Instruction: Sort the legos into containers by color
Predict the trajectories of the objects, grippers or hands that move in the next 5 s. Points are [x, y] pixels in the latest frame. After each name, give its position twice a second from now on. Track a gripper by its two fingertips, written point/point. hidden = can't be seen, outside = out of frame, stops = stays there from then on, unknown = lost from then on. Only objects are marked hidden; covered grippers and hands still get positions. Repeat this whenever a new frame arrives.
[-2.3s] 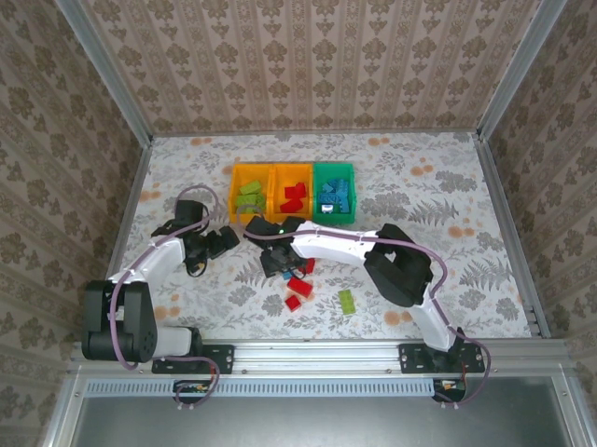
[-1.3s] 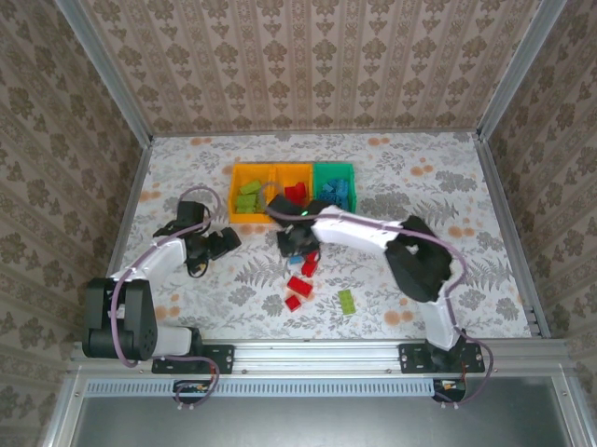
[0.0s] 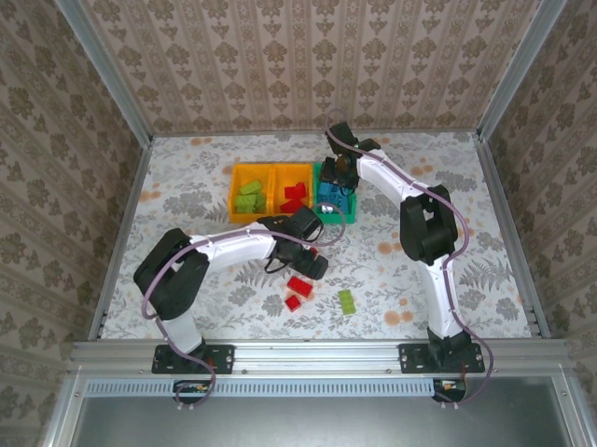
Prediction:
red lego brick: hidden hidden [304, 266] hidden hidden [289, 197] stops
red lego brick: [311, 253] [311, 253] hidden [308, 251] hidden hidden hidden hidden [297, 189] stops
robot's left gripper: [293, 257]/[318, 271] [302, 261]/[313, 267] [294, 232]/[302, 236] [282, 178]/[291, 178] [282, 183]/[295, 182] [275, 183]/[299, 179] [256, 196]/[282, 190] [247, 222]/[275, 217] [274, 241]/[302, 250] [290, 273]/[315, 291] [288, 280]/[312, 298]
robot's right gripper: [326, 179]/[341, 183] [324, 179]/[346, 185] [333, 185]/[357, 193] [307, 241]/[333, 236] [299, 259]/[319, 246] [300, 258]/[309, 251] [292, 230]/[301, 226] [286, 183]/[295, 183] [285, 179]/[304, 184] [290, 174]/[314, 180] [332, 176]/[357, 185]

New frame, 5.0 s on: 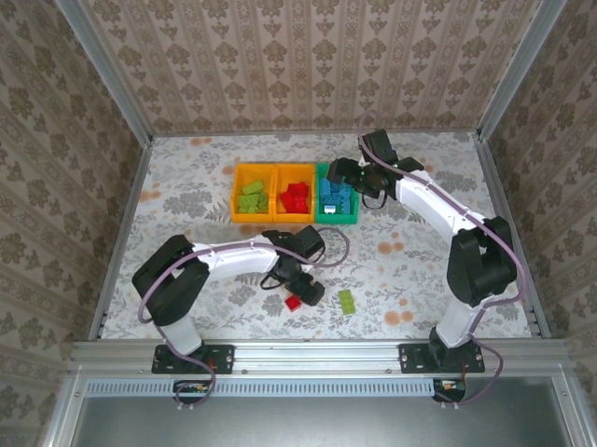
small red lego brick: [293, 303] [293, 303] [293, 303] [293, 303] [293, 303] hidden hidden hidden hidden [293, 197] [293, 197]
robot's left gripper: [288, 280]/[312, 298] [291, 280]/[306, 291] [283, 200]/[301, 204] [286, 184]/[303, 185] [284, 180]/[311, 178] [272, 175]/[299, 171] [255, 187]/[282, 182] [241, 206]/[269, 200] [239, 222]/[267, 215] [283, 240]/[312, 246] [306, 257]/[333, 269]
robot's right gripper: [332, 176]/[357, 186] [352, 184]/[378, 195] [344, 232]/[371, 236] [311, 273]/[336, 265] [285, 295]/[307, 281] [286, 313]/[302, 300] [289, 285]/[298, 279] [288, 196]/[297, 196] [285, 189]/[299, 193] [284, 181]/[304, 190] [335, 202]/[361, 208]

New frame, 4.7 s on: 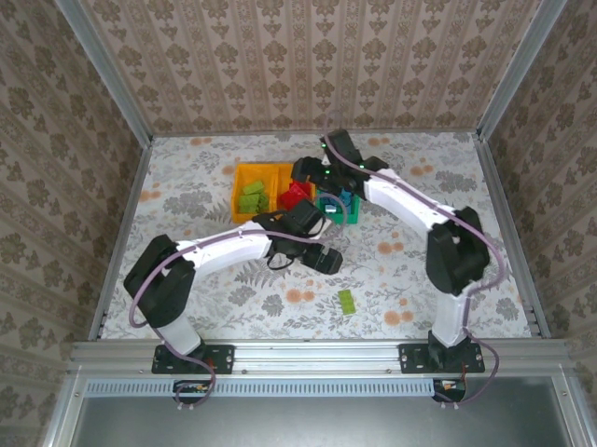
lime green lego brick: [347, 302] [347, 302] [347, 302] [347, 302] hidden [295, 231] [272, 204] [260, 190] stops
robot's left gripper: [306, 252]/[334, 264] [305, 258]/[331, 272] [301, 263]/[327, 278] [285, 263]/[312, 275] [280, 258]/[307, 269] [245, 241]/[275, 242] [205, 233]/[234, 224] [205, 237]/[233, 225] [200, 235]/[229, 223] [178, 222]/[211, 213] [166, 221]/[201, 215]
robot's right gripper: [296, 175]/[318, 184] [356, 245]/[382, 250] [344, 296]/[369, 293] [342, 302]/[356, 300] [336, 294]/[346, 293] [308, 241]/[316, 242] [257, 194]/[265, 195] [250, 175]/[266, 182] [255, 178]/[281, 186] [379, 193]/[415, 190] [407, 207]/[441, 209]

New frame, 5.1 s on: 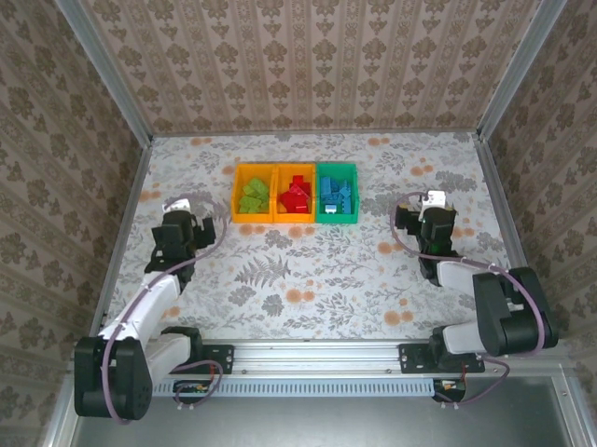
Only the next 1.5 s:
robot's left gripper: [167, 227]/[201, 221] [168, 228]/[202, 223] [178, 214]/[211, 213] [174, 215]/[206, 213]

